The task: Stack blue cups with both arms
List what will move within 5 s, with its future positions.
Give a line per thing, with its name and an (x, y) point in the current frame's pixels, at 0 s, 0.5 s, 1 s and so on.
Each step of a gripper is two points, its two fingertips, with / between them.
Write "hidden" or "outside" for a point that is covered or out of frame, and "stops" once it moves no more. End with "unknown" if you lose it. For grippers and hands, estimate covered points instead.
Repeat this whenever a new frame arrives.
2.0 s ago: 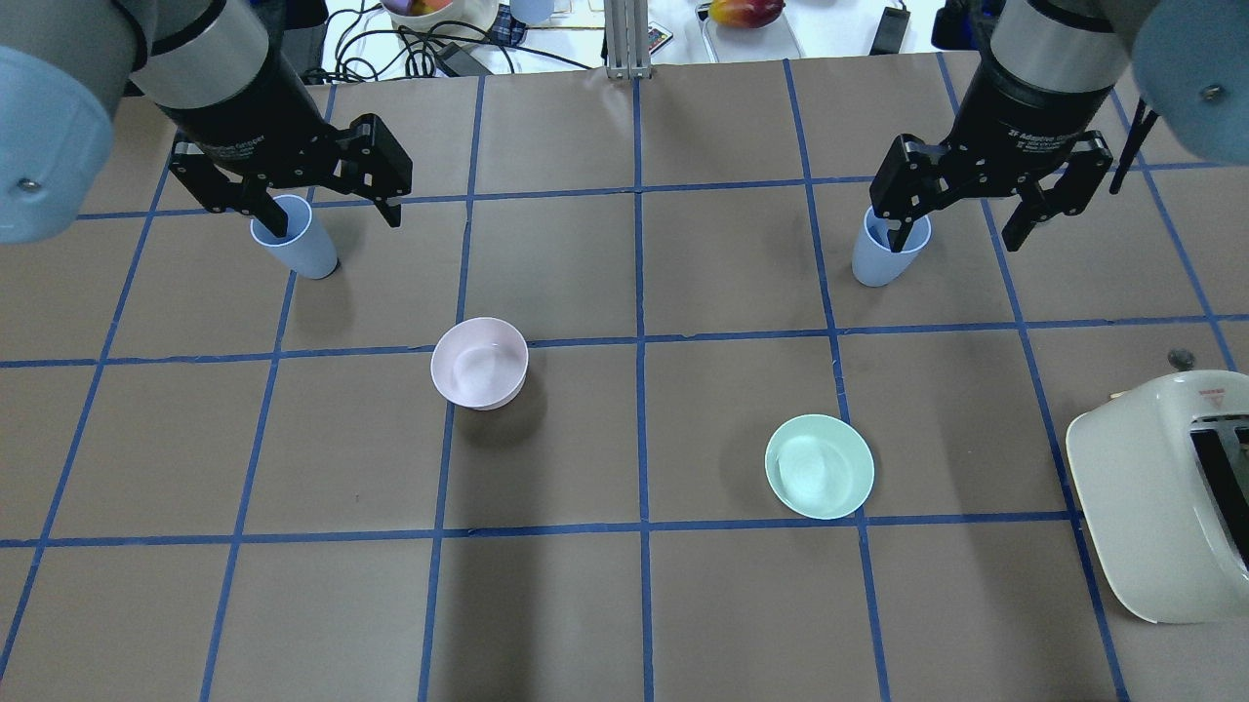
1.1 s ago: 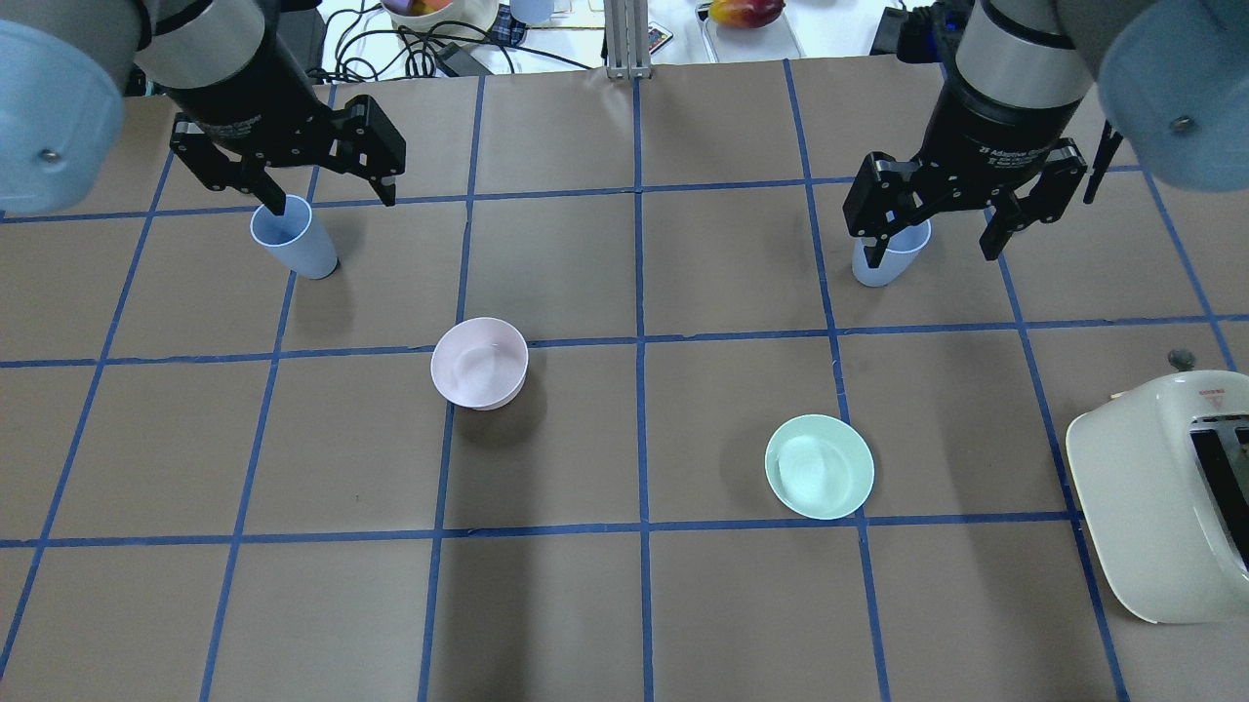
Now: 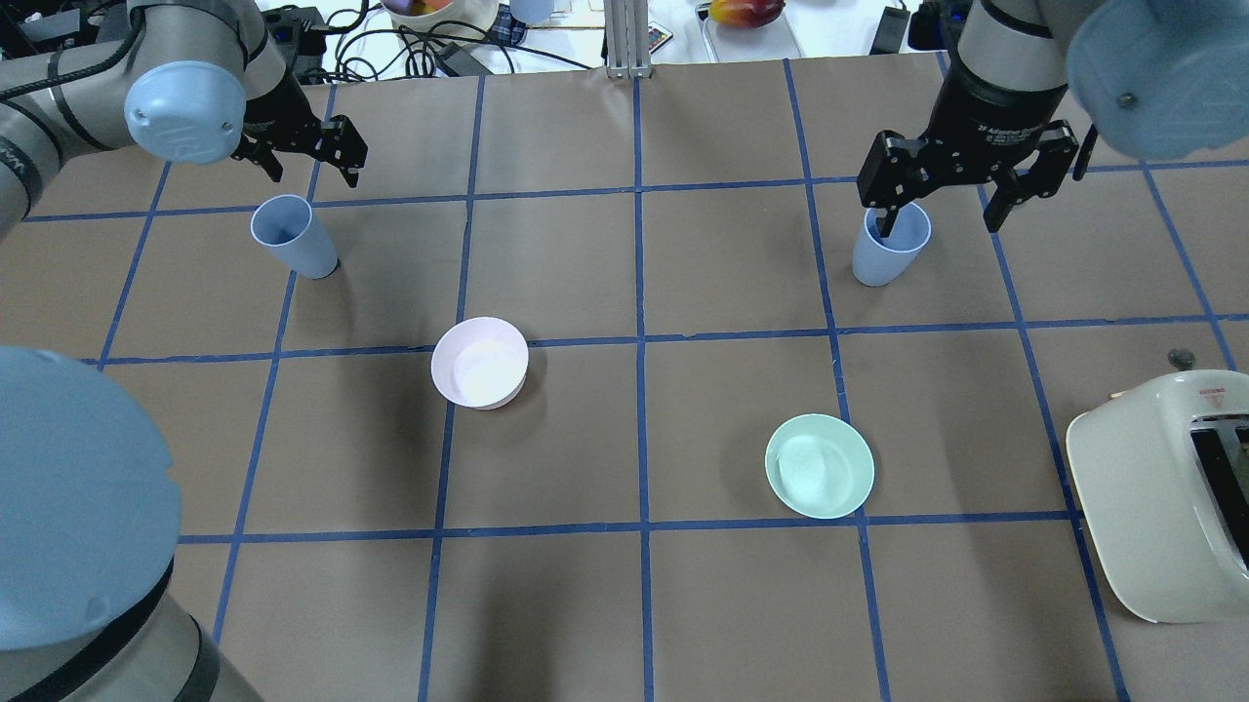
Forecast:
blue cup: (295, 236) (295, 236) (294, 236) (284, 234) (331, 214) (501, 248) (629, 320) (633, 336) (635, 340) stops
blue cup: (890, 242) (890, 242) (890, 242) (890, 242) (890, 242) (890, 242) (890, 243) (893, 244) (898, 234) (903, 224) (854, 229)
robot's left gripper: (282, 180)/(351, 184) (266, 218)/(331, 220) (296, 231)/(313, 231) (308, 213)/(312, 213) (419, 200)/(423, 200) (607, 266)/(611, 265) (663, 312)/(666, 311) (666, 327)/(669, 326) (668, 336)/(672, 335) (652, 334)/(689, 329) (557, 238)/(637, 215)
robot's right gripper: (888, 225)/(986, 221) (908, 175)/(995, 169) (904, 183)/(984, 175) (895, 205)/(969, 200) (890, 224)/(962, 220) (881, 244)/(950, 241) (888, 254)/(928, 253) (923, 250)/(926, 250) (929, 236)/(933, 235) (925, 230)/(928, 230) (923, 226)/(926, 226)

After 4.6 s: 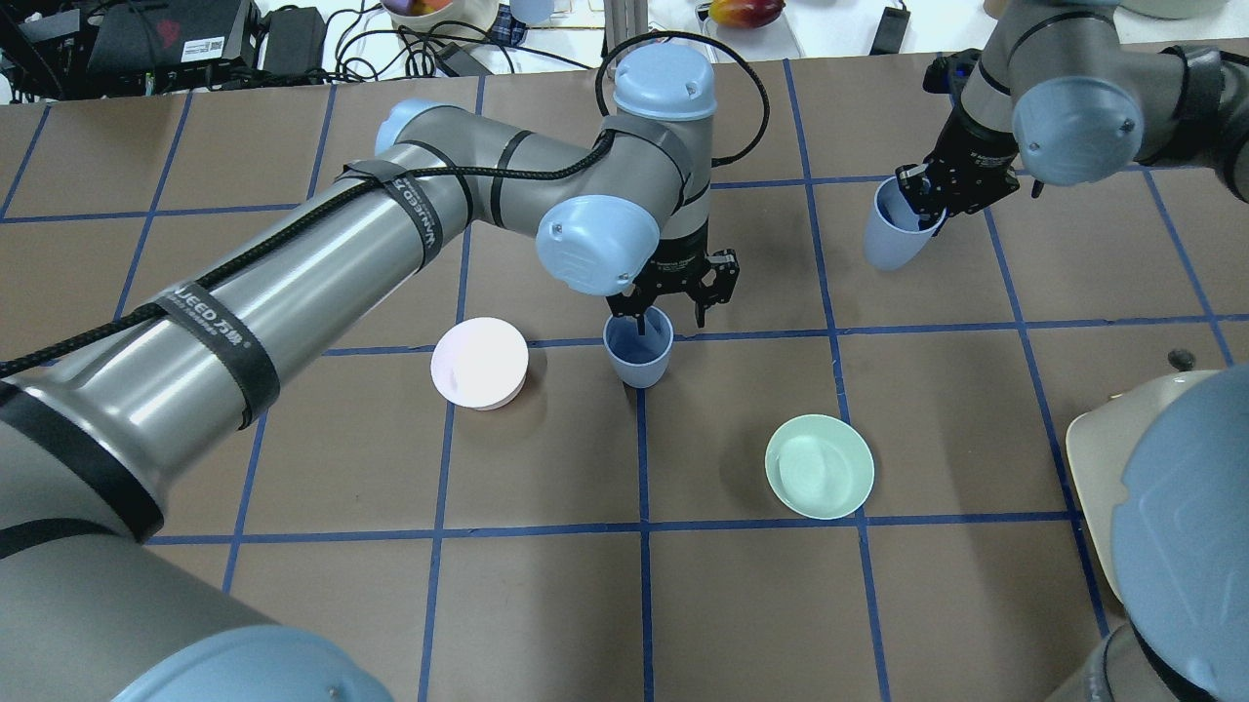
blue cup: (904, 222) (841, 230) (778, 239) (704, 268) (651, 284) (642, 289) (638, 297) (638, 311) stops
robot's left gripper: (645, 326)/(693, 318) (519, 209)/(602, 184) (317, 111)/(410, 86) (272, 134)/(369, 119) (269, 182)/(368, 170) (265, 211)/(366, 199) stops
robot's right gripper: (925, 228)/(929, 228) (914, 226)/(917, 226) (821, 242)/(825, 242) (726, 280)/(730, 281) (683, 293)/(687, 294) (672, 299)/(676, 300) (672, 303)/(676, 303) (661, 303)/(685, 306) (648, 281)/(710, 290) (684, 219)/(768, 223) (747, 186)/(837, 191)

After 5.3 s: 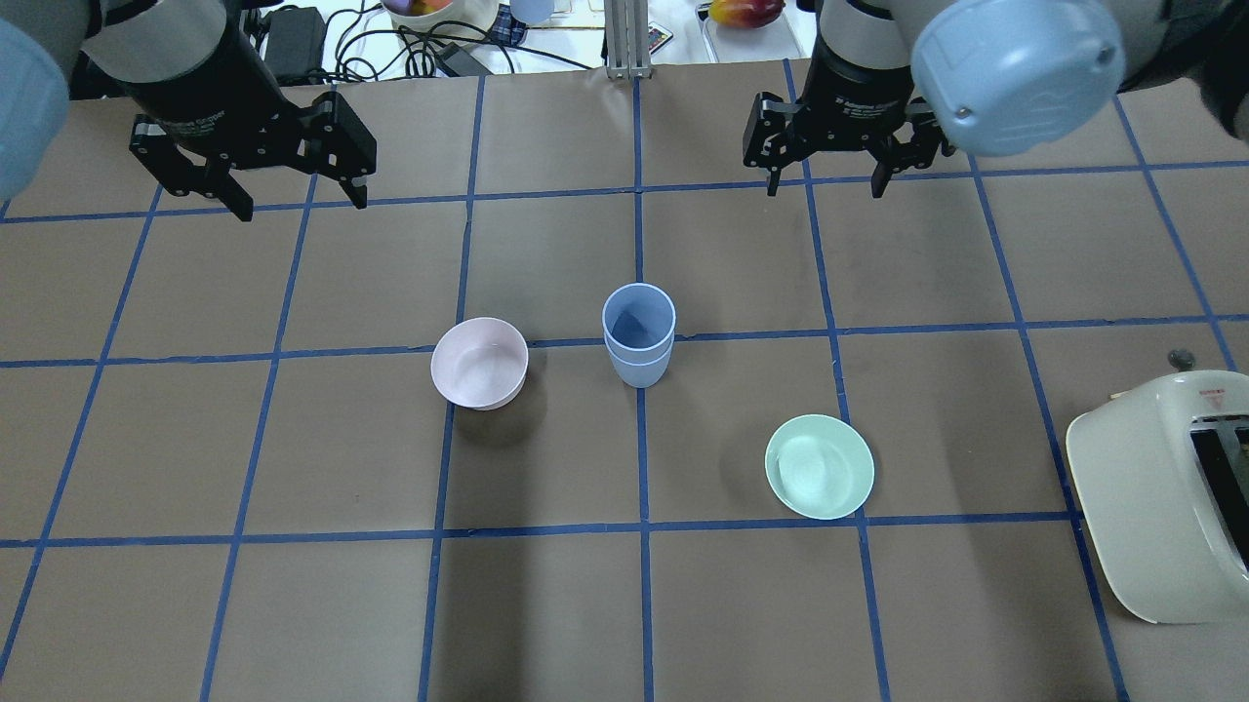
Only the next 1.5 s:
robot's right gripper: (781, 189)/(877, 191) (806, 194)/(906, 194) (822, 188)/(926, 188) (861, 201)/(968, 202)

